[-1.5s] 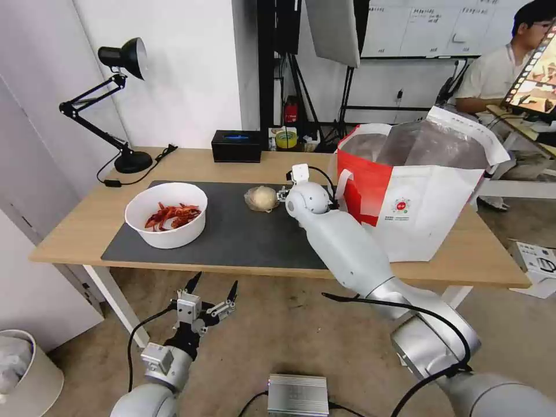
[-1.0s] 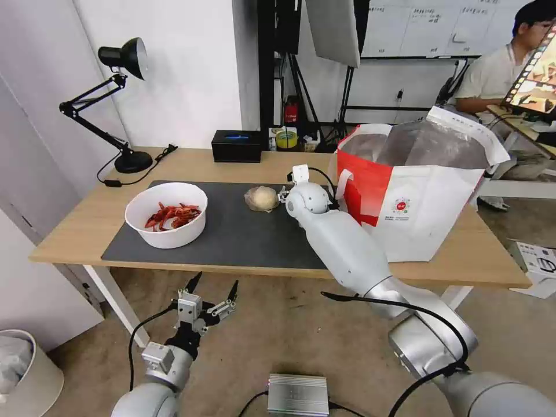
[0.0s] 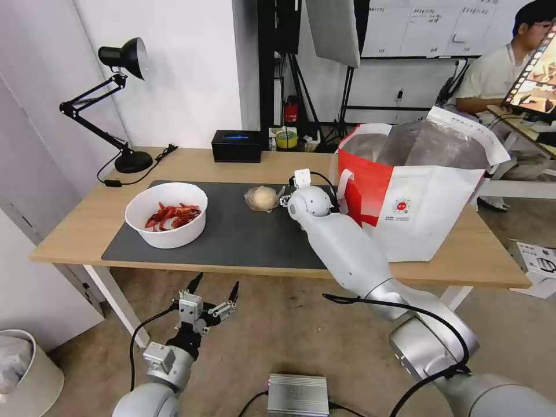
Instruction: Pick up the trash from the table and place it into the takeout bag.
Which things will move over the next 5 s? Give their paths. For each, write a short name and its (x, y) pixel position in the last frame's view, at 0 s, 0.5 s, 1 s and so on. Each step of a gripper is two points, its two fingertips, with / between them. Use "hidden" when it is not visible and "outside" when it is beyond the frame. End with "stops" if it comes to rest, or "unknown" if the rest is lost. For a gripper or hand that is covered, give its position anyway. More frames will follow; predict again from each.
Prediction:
robot's right gripper: (316, 194)/(287, 199) (316, 196)/(287, 200) (314, 197)/(288, 201) (305, 199)/(295, 200) (299, 197)/(299, 197) (303, 167)/(303, 167) (299, 155)/(299, 155) (299, 160)/(299, 160) (338, 135)/(338, 135) (385, 121)/(384, 121) (397, 130)/(396, 130)

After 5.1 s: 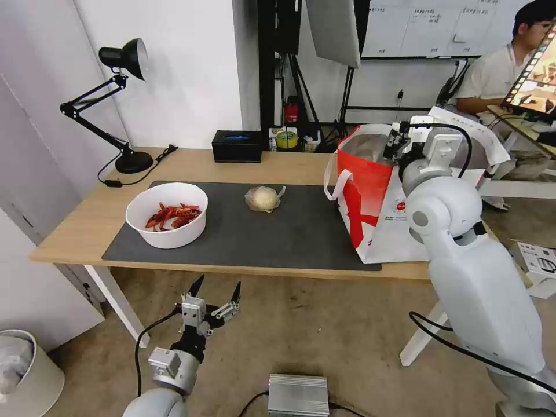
robot's right gripper: (398, 131)/(394, 131) (410, 135)/(381, 135) (417, 137)/(372, 136) (414, 133)/(370, 132) (390, 128)/(348, 126) (356, 143)/(317, 145) (350, 166)/(310, 171) (358, 206)/(317, 210) (364, 243)/(321, 247) (367, 268)/(326, 270) (364, 287)/(324, 288)

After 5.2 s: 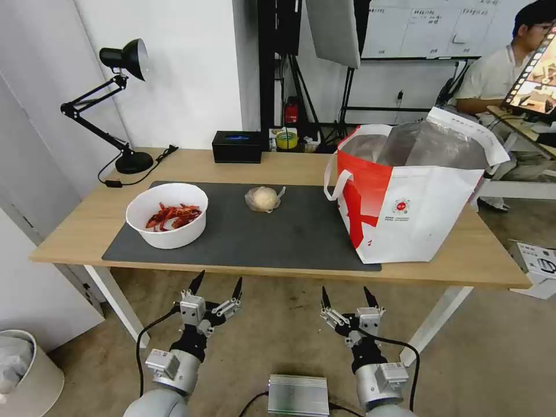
robot's right gripper: (364, 289)/(324, 290) (361, 292)/(322, 292) (357, 281)/(317, 283) (351, 236)/(312, 241) (344, 208)/(308, 216) (322, 196)/(288, 205) (298, 189)/(266, 198) (289, 179)/(259, 186) (284, 184)/(256, 189) (280, 185)/(252, 191) (276, 192)/(249, 199)

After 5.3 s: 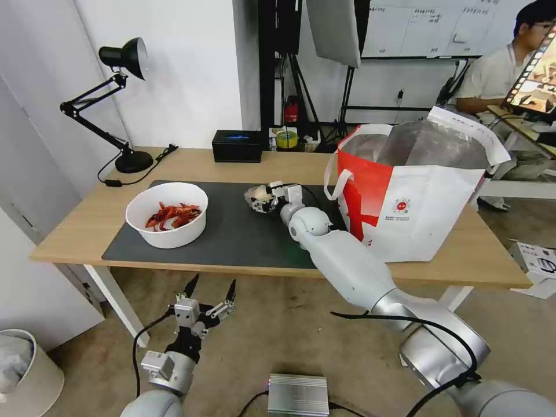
crumpled plastic glove: (261, 198) (266, 197) (270, 190) (284, 172) (327, 143) (372, 125) (392, 124) (397, 131) (401, 138) (401, 135) (398, 134)
robot's right gripper: (275, 194)/(253, 199) (271, 198)/(264, 199) (266, 188)/(265, 189) (279, 182)/(278, 182) (330, 144)/(328, 144) (378, 130)/(376, 130) (403, 125)/(402, 125) (407, 136)/(406, 136) (403, 143)/(402, 143) (404, 140)/(403, 140) (406, 140)/(398, 139)

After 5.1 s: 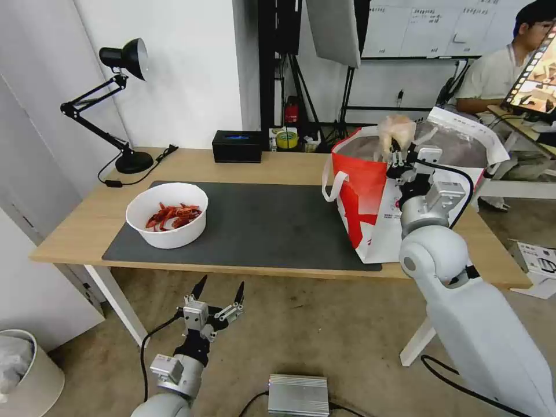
robot's left gripper: (205, 278)/(243, 284) (205, 277)/(244, 284) (206, 278)/(244, 284) (204, 277)/(243, 283) (202, 274)/(241, 280) (202, 274)/(241, 280) (202, 272)/(241, 278) (202, 272)/(241, 278) (201, 271)/(240, 277) (199, 271)/(239, 276) (179, 251)/(219, 255)
robot's right gripper: (409, 140)/(395, 139) (423, 143)/(384, 140) (426, 146)/(382, 142) (426, 144)/(381, 140) (430, 140)/(384, 137) (421, 126)/(375, 125) (382, 192)/(340, 197) (375, 245)/(334, 250) (378, 265)/(337, 269) stops

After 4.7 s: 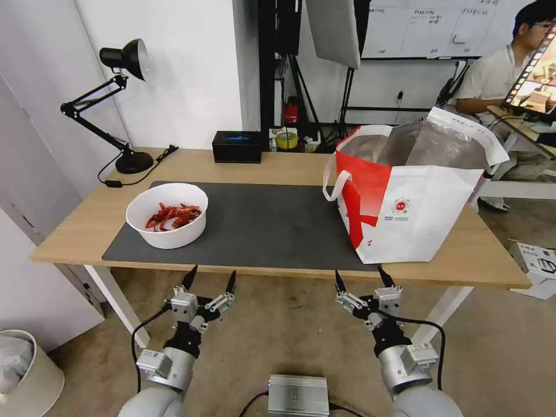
white bowl of crayfish shells: (167, 215) (167, 215) (167, 215) (167, 215) (167, 215) (167, 215) (167, 215) (167, 215) (171, 211) (187, 193) (204, 175)
robot's left gripper: (196, 268)/(236, 274) (159, 232)/(199, 235) (120, 192)/(161, 197) (99, 201)/(138, 203) (110, 208)/(146, 209) (118, 213)/(152, 213) (119, 213)/(154, 212) (126, 212)/(150, 212) (137, 214)/(141, 214) (144, 204)/(144, 204) (167, 165)/(167, 165)

